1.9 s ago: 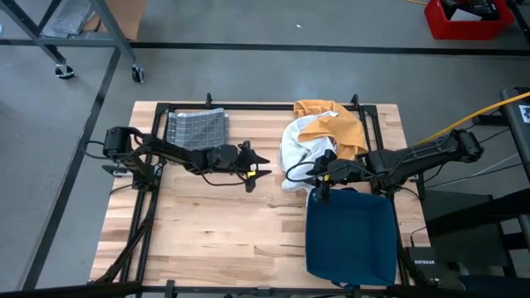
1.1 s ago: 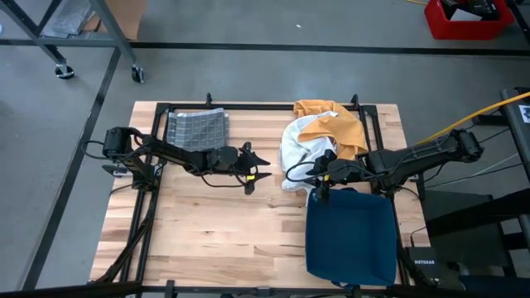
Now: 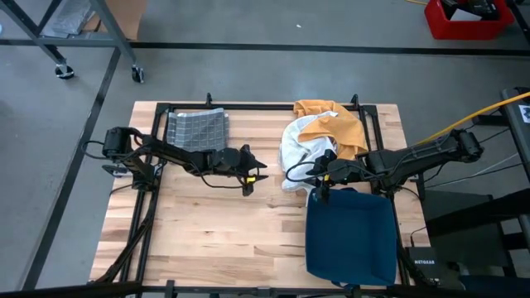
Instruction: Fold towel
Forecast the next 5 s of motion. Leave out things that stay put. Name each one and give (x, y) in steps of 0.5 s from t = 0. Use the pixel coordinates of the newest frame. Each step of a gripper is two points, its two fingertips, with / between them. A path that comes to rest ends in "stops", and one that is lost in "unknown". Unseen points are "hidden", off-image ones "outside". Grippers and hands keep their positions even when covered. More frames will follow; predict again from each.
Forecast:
white checked towel: (306, 151) (306, 151) (306, 151) (306, 151) (306, 151) (306, 151) (306, 151) (303, 149) (298, 146) (293, 143) (285, 140)
robot's left gripper: (268, 167)/(269, 176) (271, 190)/(269, 200) (279, 187)/(278, 196) (287, 185)/(287, 194) (284, 176)/(285, 186) (284, 182)/(285, 191) (288, 177)/(289, 186) (288, 180)/(289, 181) (286, 166)/(286, 166) (270, 137)/(270, 137) (257, 121)/(257, 121)
robot's right gripper: (304, 182)/(306, 175) (304, 180)/(306, 173) (304, 180)/(306, 173) (303, 180)/(305, 173) (302, 179)/(304, 172) (302, 179)/(304, 172) (302, 179)/(304, 172) (302, 180)/(304, 173) (302, 179)/(304, 172) (294, 171)/(297, 165) (283, 168)/(285, 161)

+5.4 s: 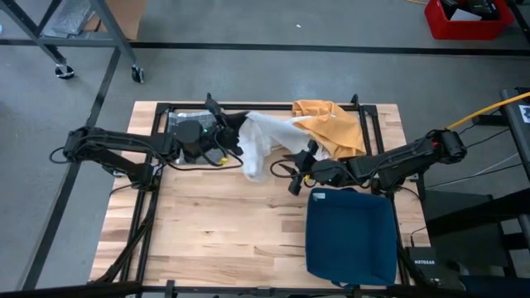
white checked towel: (276, 139) (263, 137) (262, 137) (267, 146) (270, 147) (269, 148) (268, 147) (264, 143) (276, 146) (290, 143) (288, 132)
orange towel: (331, 129) (328, 130) (326, 131) (323, 136) (323, 136) (323, 136) (323, 136) (322, 137) (324, 139) stops
robot's left gripper: (248, 111)/(248, 111) (238, 100)/(238, 100) (240, 104)/(240, 104) (254, 132)/(254, 132) (259, 134)/(259, 134) (259, 135)/(259, 135) (258, 135)/(258, 136) (243, 111)/(247, 118) (237, 119)/(242, 126) (253, 148)/(256, 154) (267, 167)/(269, 172)
robot's right gripper: (279, 164)/(283, 157) (284, 161)/(288, 154) (277, 156)/(282, 149) (268, 136)/(273, 129) (257, 147)/(260, 139) (256, 148)/(260, 141) (260, 140)/(260, 140) (263, 121)/(264, 121) (281, 112)/(281, 112) (287, 101)/(288, 100) (290, 85)/(291, 84)

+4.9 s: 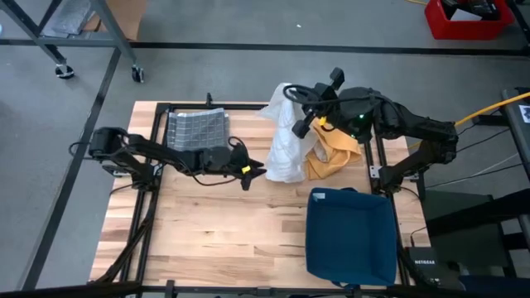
white checked towel: (289, 135) (285, 123) (282, 116) (282, 115) (281, 115) (279, 114) (277, 114) (275, 114) (275, 118) (279, 127) (277, 142)
robot's left gripper: (264, 165)/(266, 170) (272, 172)/(273, 177) (271, 167)/(273, 174) (273, 158)/(276, 164) (282, 169)/(285, 175) (281, 160)/(285, 165) (282, 157)/(286, 162) (278, 150)/(283, 155) (282, 164)/(282, 164) (281, 176)/(281, 176) (256, 200)/(256, 200)
robot's right gripper: (290, 89)/(290, 89) (291, 73)/(292, 73) (291, 69)/(291, 68) (289, 68)/(290, 68) (289, 66)/(290, 66) (285, 66)/(285, 66) (273, 68)/(274, 68) (271, 70)/(272, 70) (282, 64)/(283, 63) (292, 67)/(292, 66) (295, 83)/(296, 83)

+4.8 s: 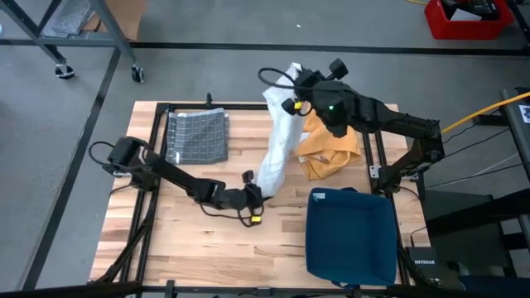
white checked towel: (282, 131) (268, 158) (267, 164) (267, 165) (258, 166) (252, 168) (246, 171) (241, 181) stops
robot's left gripper: (274, 196)/(274, 196) (234, 194)/(234, 194) (231, 188)/(232, 195) (229, 188)/(231, 196) (216, 191)/(217, 192) (192, 179)/(192, 179) (180, 192)/(180, 192) (174, 203)/(174, 203) (175, 208)/(175, 208) stops
robot's right gripper: (299, 68)/(300, 68) (283, 109)/(284, 109) (272, 119)/(273, 119) (270, 117)/(271, 117) (270, 120)/(270, 119) (268, 130)/(269, 130) (263, 148)/(266, 142) (249, 169)/(251, 160) (243, 171)/(244, 162) (246, 163)/(251, 157) (249, 165)/(253, 159)

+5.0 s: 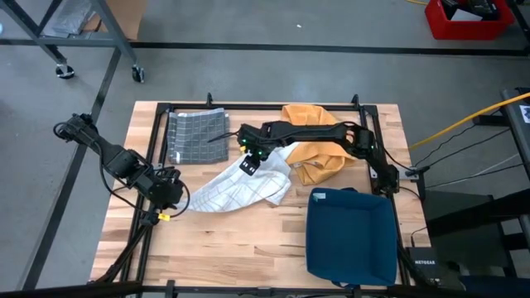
white checked towel: (243, 181) (243, 181) (244, 181) (247, 179) (250, 177) (239, 142) (228, 106) (210, 77) (216, 76) (219, 76) (220, 72)
orange towel: (317, 144) (317, 144) (317, 144) (316, 144) (315, 144) (311, 144) (307, 144) stops
robot's left gripper: (177, 208)/(177, 208) (177, 208)/(177, 208) (177, 207)/(177, 207) (179, 205)/(179, 205) (190, 180)/(190, 180) (192, 150)/(192, 150) (162, 86)/(162, 86) (122, 32)/(122, 32) (105, 17)/(105, 17) (111, 14)/(111, 14) (109, 6)/(109, 6)
robot's right gripper: (249, 165)/(253, 159) (250, 163)/(255, 158) (250, 168)/(255, 163) (250, 172)/(251, 172) (242, 161)/(242, 161) (241, 123)/(241, 123) (258, 73)/(258, 73) (270, 34)/(270, 34) outside outside outside

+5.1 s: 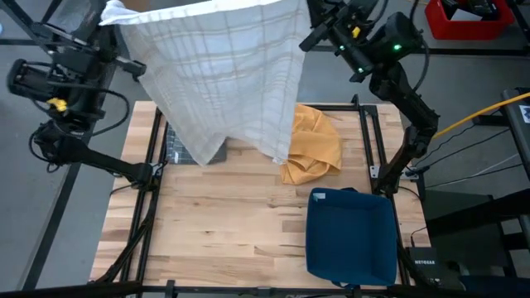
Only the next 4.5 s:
white checked towel: (220, 71) (234, 82) (236, 99) (238, 124) (238, 154) (237, 188) (233, 229) (231, 247) (233, 245) (234, 243)
robot's left gripper: (114, 5)/(114, 6) (141, 13)/(142, 13) (156, 48)/(156, 48) (171, 87)/(171, 87) (185, 136)/(185, 136) (182, 203)/(182, 203) (156, 264)/(156, 264) (160, 277)/(160, 277) (175, 264)/(175, 264) (189, 232)/(189, 232)
robot's right gripper: outside (297, 0)/(297, 0) (280, 39)/(280, 39) (275, 86)/(275, 86) (278, 143)/(278, 143) (269, 213)/(269, 213) (252, 287)/(252, 287) outside (276, 279)/(276, 279) (286, 254)/(286, 254)

